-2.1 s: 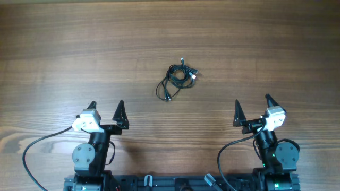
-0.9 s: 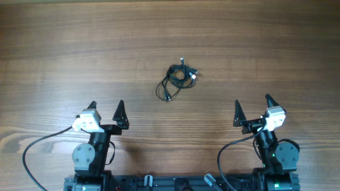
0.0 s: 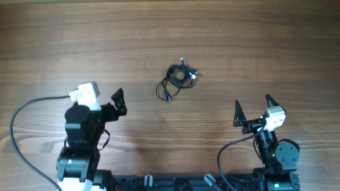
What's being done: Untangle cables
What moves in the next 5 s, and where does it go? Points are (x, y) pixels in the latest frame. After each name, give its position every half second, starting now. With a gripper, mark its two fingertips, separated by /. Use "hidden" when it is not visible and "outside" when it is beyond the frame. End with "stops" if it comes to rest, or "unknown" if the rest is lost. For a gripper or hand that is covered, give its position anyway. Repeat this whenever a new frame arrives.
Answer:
thin black cable: (177, 80) (177, 80) (177, 80) (177, 80) (177, 81) (178, 83) (178, 93) (181, 104) (183, 103) (184, 102) (184, 100)
long thin black cable: (179, 79) (179, 79) (179, 79) (179, 79) (180, 79) (181, 81) (182, 93) (185, 104) (186, 103) stops
thick black cable: (180, 77) (180, 77) (180, 77) (180, 77) (180, 78) (180, 81) (181, 93) (184, 103) (185, 102) stops
robot's left gripper: (94, 95)/(121, 91) (93, 84)/(120, 79) (99, 81)/(126, 78) (115, 71)/(140, 70) (133, 45)/(156, 43) (167, 76)/(178, 77) (175, 84)/(175, 84) (182, 96)/(182, 96) (184, 94)/(184, 94) (184, 94)/(184, 94) (187, 89)/(187, 89)
robot's right gripper: (237, 100)/(265, 95) (237, 101)/(264, 97) (240, 99)/(268, 100) (238, 81)/(267, 79) (238, 77)/(266, 77) (238, 77)/(266, 78) (225, 74)/(249, 75) (201, 82)/(212, 82) (203, 95)/(211, 98) (198, 94)/(202, 97) (206, 122)/(212, 125)

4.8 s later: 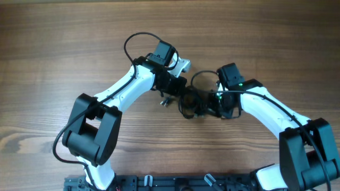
thin black cable: (184, 101) (184, 100) (184, 100) (184, 100) (184, 100) (182, 101) (180, 99) (178, 94) (176, 89) (174, 86) (176, 86)
long thin black cable: (188, 101) (188, 100) (188, 100) (187, 100) (187, 100) (185, 101) (183, 99) (181, 94) (180, 88) stops
thick black cable: (186, 100) (186, 99) (186, 99) (186, 99) (186, 99) (184, 100) (182, 98) (181, 93) (179, 88) (176, 85) (178, 85)
robot's left gripper: (185, 92)/(185, 92) (186, 91)/(186, 91) (186, 91)/(186, 91) (186, 91)/(186, 91) (186, 91)/(186, 91) (180, 95)/(180, 95) (187, 89)/(187, 89) (182, 80)/(182, 80) (181, 80)/(181, 80) (176, 78)/(176, 78) (178, 78)/(178, 78)
robot's right gripper: (205, 112)/(206, 112) (201, 89)/(212, 90) (193, 98)/(203, 95) (196, 96)/(201, 94) (195, 100)/(204, 98) (208, 100)/(208, 100) (197, 91)/(208, 86) (189, 88)/(201, 78) (191, 86)/(195, 83) (191, 92)/(197, 89) (187, 93)/(194, 87)

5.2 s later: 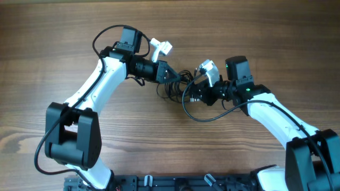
thin black cable: (176, 86) (176, 86) (178, 86) (178, 90) (177, 89) (175, 86) (173, 86) (166, 86) (177, 87) (177, 88) (175, 86)
long thin black cable: (179, 86) (179, 85) (180, 86) (179, 90) (179, 90) (177, 89) (175, 89) (168, 89) (180, 92) stops
thick black cable: (178, 85) (178, 85) (179, 87) (178, 92) (177, 90) (176, 85) (174, 84) (168, 84) (178, 85) (177, 85) (174, 81)
robot's left gripper: (179, 78)/(179, 78) (179, 78)/(179, 78) (153, 87)/(159, 87) (160, 86)/(172, 86) (170, 92)/(170, 92) (174, 83)/(174, 83) (174, 81)/(175, 81) (164, 82)/(164, 82) (176, 84)/(176, 84) (171, 82)/(171, 82) (160, 78)/(160, 78)
robot's right gripper: (191, 91)/(194, 88) (191, 85)/(195, 83) (198, 83)/(199, 83) (195, 91)/(195, 92) (198, 93)/(207, 97) (191, 83)/(194, 82) (190, 85)/(190, 85) (190, 78)/(198, 77) (189, 89)/(191, 89) (209, 92)/(210, 92) (210, 94)/(219, 98)

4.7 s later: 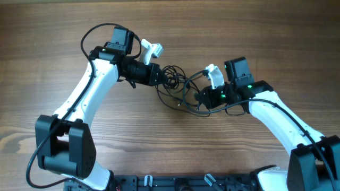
thin black cable: (177, 89) (174, 84) (174, 91) (176, 98) (182, 103) (180, 100) (169, 82) (177, 82) (182, 86) (184, 85) (184, 91)
long thin black cable: (182, 93) (181, 89) (180, 92) (183, 96) (191, 101) (190, 98) (181, 86) (190, 86) (197, 89) (199, 89) (202, 91)
thick black cable: (176, 84) (172, 79) (174, 87) (177, 95) (183, 102) (180, 98) (165, 77) (176, 80) (182, 84) (184, 83) (185, 86)
robot's left gripper: (167, 80)/(167, 80) (149, 72)/(150, 72) (168, 73)/(168, 73) (150, 66)/(160, 66) (157, 84)/(173, 87) (163, 94)/(173, 96) (149, 69)/(149, 69) (173, 69)/(173, 69) (183, 72)/(183, 72) (185, 74)/(185, 74) (173, 74)/(180, 78)
robot's right gripper: (198, 97)/(198, 97) (207, 90)/(217, 94) (189, 86)/(201, 83) (222, 100)/(222, 100) (222, 94)/(222, 94) (221, 95)/(222, 95) (239, 97)/(239, 97) (207, 70)/(216, 71) (201, 78)/(206, 80) (199, 82)/(199, 82) (206, 69)/(206, 69)

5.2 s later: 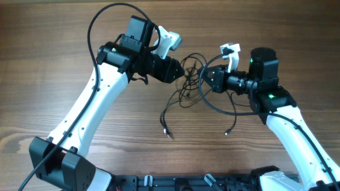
thin black cable: (184, 93) (179, 103) (174, 91) (169, 80) (142, 84) (142, 88) (143, 89) (163, 52) (174, 66) (182, 71) (199, 68)
long thin black cable: (203, 92) (201, 96) (193, 91) (188, 82) (159, 82) (159, 84) (160, 84) (179, 68) (186, 81) (188, 84) (193, 83)
thick black cable: (185, 88) (182, 90) (173, 71) (178, 45) (135, 84) (137, 85) (138, 84) (161, 55) (161, 64) (162, 61) (162, 58)
robot's left gripper: (174, 68)/(183, 73) (179, 68)/(179, 68) (160, 37)/(160, 37) outside (82, 34)/(100, 13) (115, 82)/(129, 71) (132, 74)/(132, 74) (152, 23)/(152, 23) (182, 42)/(182, 42) (192, 51)/(192, 51) (157, 51)/(169, 49)
robot's right gripper: (198, 72)/(198, 72) (193, 78)/(194, 78) (201, 80)/(211, 80) (177, 86)/(188, 80) (191, 93)/(205, 93) (192, 94)/(205, 93) (192, 94)/(205, 93) (179, 86)/(190, 82) (177, 80)/(186, 67) (187, 66)/(187, 66) (209, 45)/(209, 45)

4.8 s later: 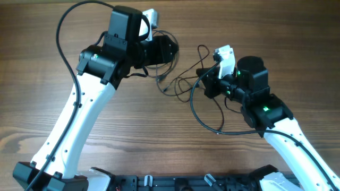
thin black cable: (188, 76) (216, 56) (220, 60) (220, 60) (220, 61) (219, 67) (271, 45) (308, 86) (304, 97) (304, 101) (311, 91)
long thin black cable: (188, 88) (200, 75) (198, 80) (197, 79) (196, 79) (183, 94) (182, 97) (182, 97) (182, 98) (216, 104) (214, 101)
thick black cable: (162, 56) (162, 59) (162, 60) (160, 58) (159, 58) (155, 72) (157, 75) (157, 75) (157, 76) (181, 83) (176, 81)
robot's left gripper: (164, 50)/(176, 48) (175, 62)/(187, 58) (177, 69)/(190, 63) (165, 56)/(179, 51) (164, 53)/(176, 49) (155, 81)/(155, 81) (151, 84)/(151, 84) (152, 85)/(152, 85) (155, 86)/(155, 86) (191, 90)/(195, 90) (145, 68)/(156, 66)
robot's right gripper: (198, 70)/(198, 70) (219, 44)/(219, 44) (219, 45)/(219, 45) (219, 45)/(219, 45) (219, 45)/(219, 45) (219, 51)/(220, 51) (305, 17)/(305, 17) (339, 54)/(339, 54) (317, 79)/(333, 102) (268, 66)/(283, 82) (204, 72)/(224, 73)

